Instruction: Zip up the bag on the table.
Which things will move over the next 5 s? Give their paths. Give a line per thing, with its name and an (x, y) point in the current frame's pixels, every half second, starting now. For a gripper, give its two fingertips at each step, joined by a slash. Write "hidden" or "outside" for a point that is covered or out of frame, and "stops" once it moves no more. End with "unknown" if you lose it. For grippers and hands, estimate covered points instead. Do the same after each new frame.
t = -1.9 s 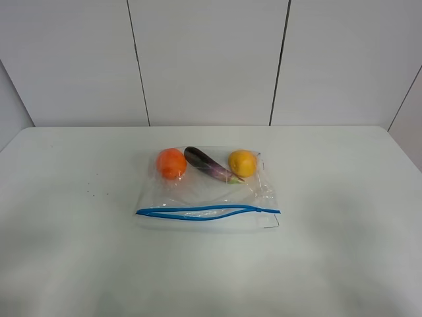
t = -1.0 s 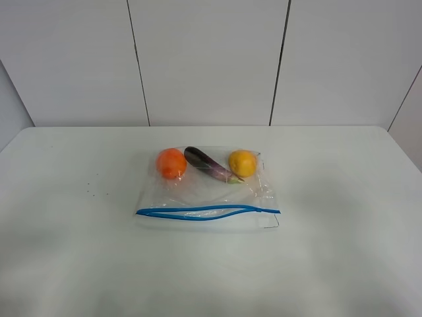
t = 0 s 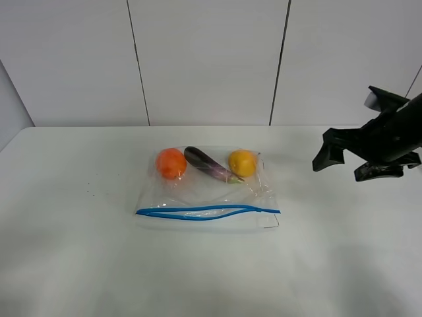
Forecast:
clear zip bag of produce with blue zipper: (208, 184) (208, 184) (208, 184) (208, 184) (208, 184) (207, 183) (205, 180) (202, 172) (199, 165) (197, 158) (196, 158)
right gripper: (314, 168)/(356, 178) (295, 176)/(327, 189) (275, 184)/(297, 201) (265, 189)/(280, 206) (259, 193)/(271, 207) (258, 197)/(265, 206) (258, 195)/(260, 201) (252, 185)/(254, 190) (246, 174)/(248, 180) (243, 165)/(244, 171) (243, 165)/(244, 171)

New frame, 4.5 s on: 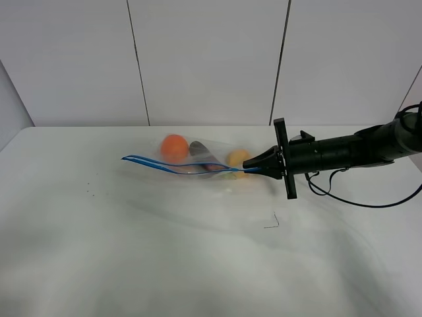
left gripper: outside outside outside outside outside (87, 27)/(108, 79) (200, 128)/(200, 172) (219, 147)/(223, 190) (224, 149)/(232, 193) (235, 148)/(241, 189) (240, 158)/(244, 187)

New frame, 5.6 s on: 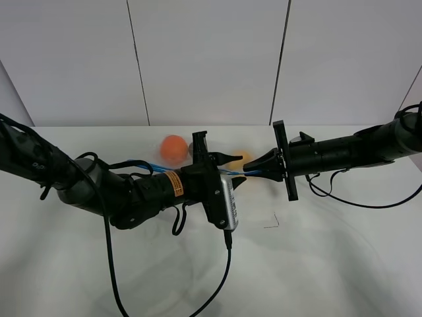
left gripper: (243, 157)/(247, 178) (241, 164)/(243, 182) (239, 168)/(240, 177) (236, 171)/(237, 176) (231, 172)/(232, 176) (225, 172)/(226, 176) (219, 172)/(219, 176) (174, 171)/(175, 175) (137, 160)/(138, 164) (123, 162)/(125, 168) (114, 175)/(121, 192)

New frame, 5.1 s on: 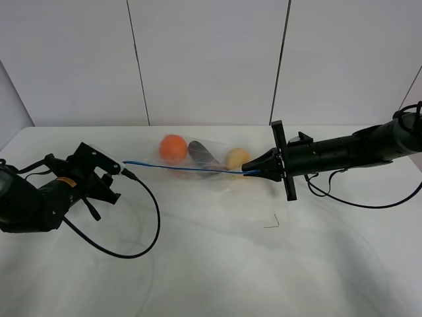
left gripper: (112, 177)/(120, 195) (99, 170)/(112, 183) (92, 158)/(92, 175) (58, 155)/(78, 166) (9, 200)/(40, 197) outside outside outside outside outside outside
right gripper: (242, 167)/(243, 174) (242, 167)/(243, 174) (242, 167)/(243, 174) (242, 167)/(243, 174) (242, 167)/(243, 174) (242, 167)/(243, 174) (242, 167)/(243, 174) (242, 167)/(243, 174) (242, 168)/(243, 174) (242, 168)/(243, 174) (247, 168)/(257, 182)

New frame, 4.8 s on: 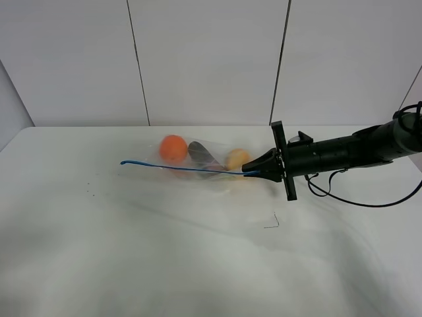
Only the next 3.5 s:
clear zip bag of produce with blue zipper: (196, 158) (196, 174) (196, 177) stops
right gripper: (242, 168)/(243, 174) (256, 167)/(277, 193) (306, 147)/(345, 155) (335, 152)/(382, 154) (361, 189)/(419, 192) outside outside outside

